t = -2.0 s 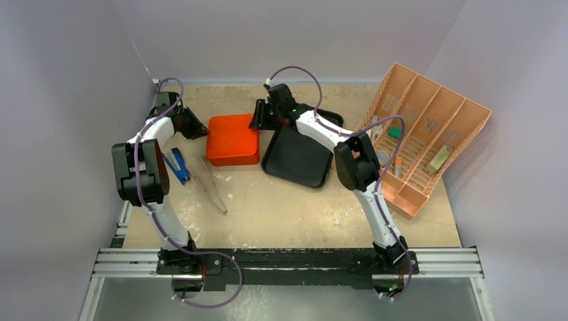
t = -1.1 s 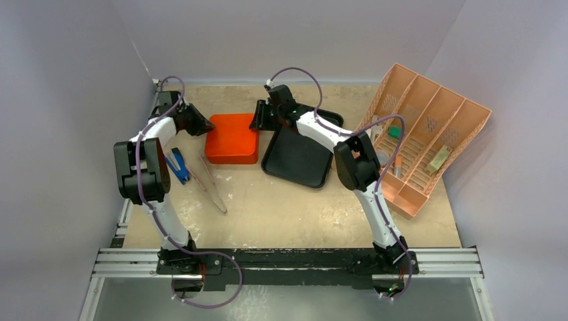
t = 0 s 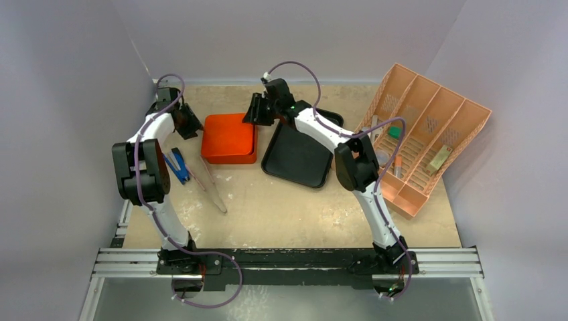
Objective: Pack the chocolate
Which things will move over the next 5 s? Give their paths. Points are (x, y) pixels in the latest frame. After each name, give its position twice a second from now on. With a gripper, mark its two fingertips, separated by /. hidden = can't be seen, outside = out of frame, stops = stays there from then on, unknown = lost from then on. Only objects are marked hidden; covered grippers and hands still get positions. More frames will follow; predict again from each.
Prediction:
robot's left gripper: (197, 134)/(203, 129) (191, 135)/(197, 130) (198, 133)/(203, 129) (202, 129)/(204, 126) (205, 129)/(208, 127) (206, 133)/(210, 130) (206, 132)/(210, 129) (208, 129)/(212, 126) (209, 129)/(213, 126) (210, 126)/(217, 120) (206, 129)/(214, 122)

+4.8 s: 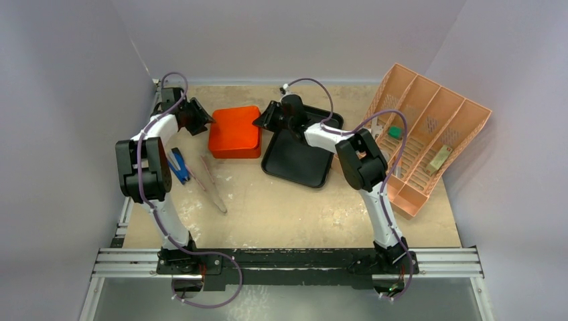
robot's left gripper: (207, 128)/(214, 121) (204, 129)/(212, 122) (201, 128)/(209, 121) (206, 124)/(212, 117) (208, 126)/(214, 119) (211, 126)/(214, 123) (216, 126)/(218, 124) stops
robot's right gripper: (254, 123)/(257, 124) (255, 120)/(257, 121) (256, 118)/(257, 119) (257, 114)/(258, 116) (256, 111)/(257, 112) (259, 115)/(260, 116) (262, 116)/(263, 117) (266, 105)/(277, 114) (261, 114)/(277, 119) (265, 124)/(269, 125) (266, 124)/(269, 125)

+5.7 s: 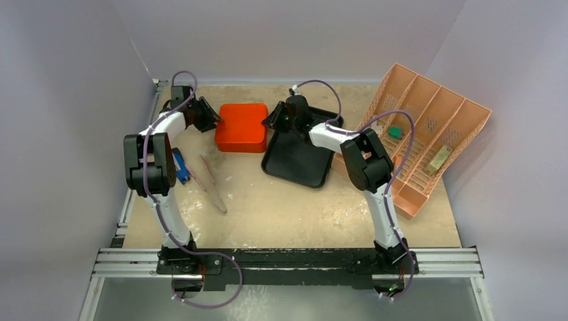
robot's left gripper: (218, 125)/(223, 120) (222, 119)/(224, 118) (224, 118)/(226, 117) (219, 121)/(224, 116) (228, 113)/(229, 112) (249, 128)/(250, 128) (251, 127)/(252, 127) (205, 115)/(213, 109) (216, 125)/(219, 122) (215, 132)/(221, 125) (217, 132)/(220, 128)
robot's right gripper: (262, 125)/(266, 126) (259, 128)/(270, 133) (260, 127)/(269, 132) (260, 127)/(268, 131) (258, 127)/(264, 130) (258, 127)/(263, 129) (259, 128)/(262, 129) (256, 127)/(264, 131) (254, 124)/(260, 128) (256, 114)/(260, 119) (253, 126)/(256, 129)

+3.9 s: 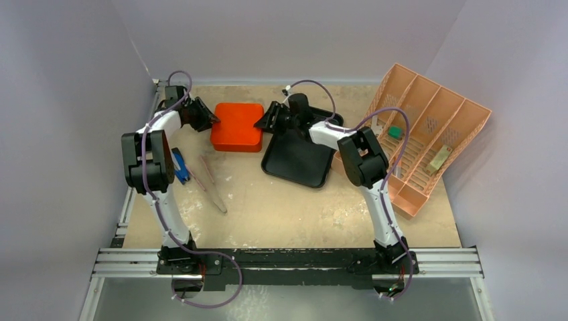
orange square lid: (237, 123) (239, 124) (240, 126) (239, 117) (238, 112) (237, 117) (234, 122) stops
robot's left gripper: (215, 125)/(220, 121) (216, 129)/(221, 122) (217, 134)/(221, 129) (201, 120)/(207, 112) (195, 117)/(202, 108) (203, 127)/(209, 119) (200, 127)/(207, 118) (203, 127)/(207, 122) (210, 131)/(213, 129) stops
robot's right gripper: (254, 126)/(261, 130) (256, 112)/(260, 117) (251, 125)/(255, 129) (256, 117)/(257, 117) (253, 117)/(253, 117) (251, 118)/(251, 119) stops

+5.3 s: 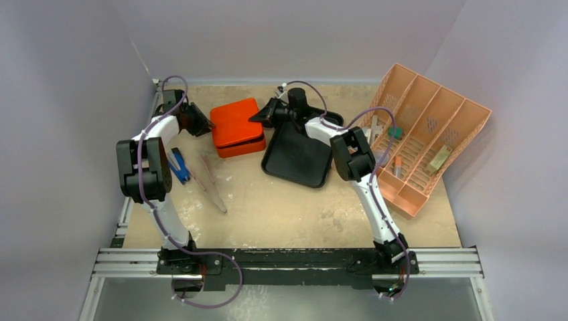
robot's right gripper: (250, 120)/(251, 121) (251, 121)/(252, 123) (255, 117)/(258, 120) (262, 109)/(271, 116) (260, 122)/(269, 126) (260, 125)/(266, 127) (262, 125)/(266, 127) (263, 128)/(269, 130) (259, 119)/(263, 120) (256, 116)/(262, 118) (256, 115)/(264, 117)

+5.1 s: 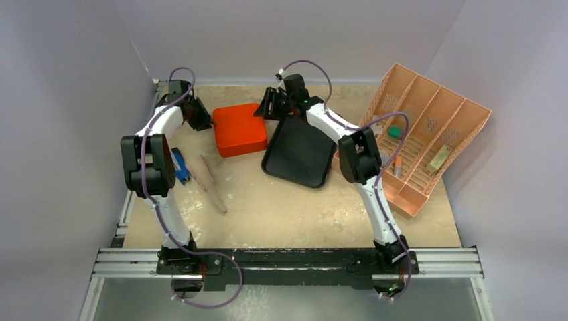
robot's left gripper: (210, 126)/(214, 123) (210, 126)/(214, 124) (209, 126)/(213, 124) (209, 116)/(211, 114) (215, 118)/(215, 117) (206, 128)/(208, 127) (209, 109)/(211, 108) (220, 141)/(222, 140) (209, 111)/(211, 109) (215, 106)/(216, 105) (216, 110)/(218, 108)
robot's right gripper: (256, 115)/(265, 117) (261, 120)/(267, 122) (261, 122)/(264, 123) (261, 122)/(264, 123) (259, 121)/(265, 123) (259, 122)/(264, 124) (259, 122)/(264, 123) (258, 122)/(264, 124) (260, 120)/(269, 122) (254, 99)/(254, 99) (258, 113)/(258, 113)

